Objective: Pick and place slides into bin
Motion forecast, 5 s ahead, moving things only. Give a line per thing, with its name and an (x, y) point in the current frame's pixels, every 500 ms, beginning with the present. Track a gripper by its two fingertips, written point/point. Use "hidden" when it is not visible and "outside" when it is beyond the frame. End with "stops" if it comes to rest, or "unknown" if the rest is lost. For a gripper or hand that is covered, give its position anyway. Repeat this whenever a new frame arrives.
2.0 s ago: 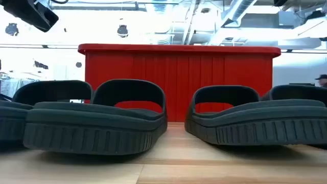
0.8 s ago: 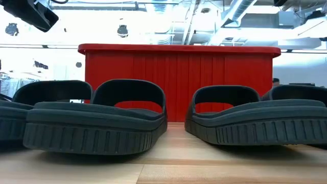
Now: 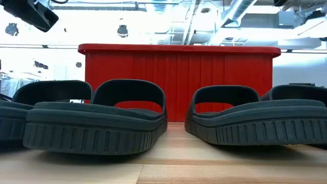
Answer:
robot's left gripper: (49, 29)/(49, 29) (49, 29)/(49, 29) outside outside outside (46, 7)/(46, 7) outside outside outside outside outside

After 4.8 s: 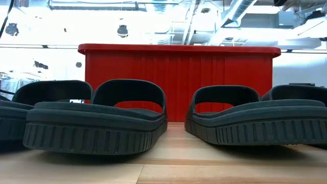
black slide sandal: (259, 119) (259, 119) (259, 119) (259, 119) (259, 119) (259, 119) (259, 119) (259, 122) (259, 127) stops
robot's right gripper: outside outside outside outside outside outside outside/(281, 69) outside/(275, 109) outside/(298, 166) outside/(304, 170) (317, 176)/(313, 174)

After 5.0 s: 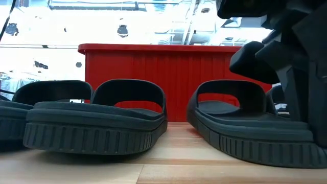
black slide sandal: (259, 126) (264, 97) (255, 64) (205, 21) (212, 8) (205, 8) (205, 8) (204, 8) (195, 5) (183, 0) hidden
robot's right gripper: (317, 176)/(313, 174) (315, 96)/(315, 96) outside outside outside outside outside outside outside outside outside

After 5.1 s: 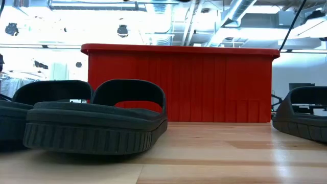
black slide sandal: hidden hidden hidden hidden hidden hidden hidden hidden (138, 0) (138, 6) (138, 14)
robot's left gripper: outside outside outside (165, 3)/outside outside outside outside outside outside outside (144, 8)/(144, 7)
robot's right gripper: outside outside outside outside outside outside outside outside outside (247, 40)/(242, 38) (271, 64)/(266, 57)

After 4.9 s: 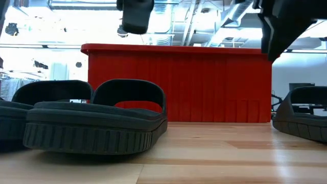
black slide sandal: (137, 10) (140, 29) (143, 48) (144, 59) hidden hidden hidden hidden hidden hidden hidden
robot's left gripper: (142, 3)/(142, 2) (146, 32)/(147, 31) (150, 41)/(150, 40) (145, 58)/(145, 58) (145, 68)/(146, 67) (144, 72)/(144, 71) (146, 71)/(147, 70) (148, 70)/(148, 70) (144, 79)/(144, 79) stops
robot's right gripper: (270, 61)/(265, 55) (278, 71)/(273, 64) (279, 74)/(275, 67) (279, 74)/(275, 67) (280, 74)/(276, 67) (281, 73)/(277, 67) (283, 73)/(278, 67) (284, 73)/(279, 67) (288, 73)/(283, 67) stops

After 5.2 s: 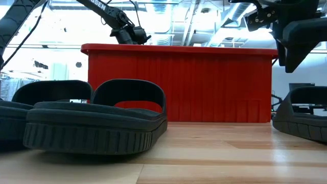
robot's left gripper: (143, 78)/(144, 77) (140, 80)/(143, 77) (138, 81)/(141, 79) (136, 81)/(138, 81) (135, 81)/(136, 81) (134, 81)/(136, 82) (132, 80)/(133, 82) (132, 80)/(133, 82) (132, 80)/(134, 82) (132, 79)/(133, 82) (139, 77)/(139, 80)

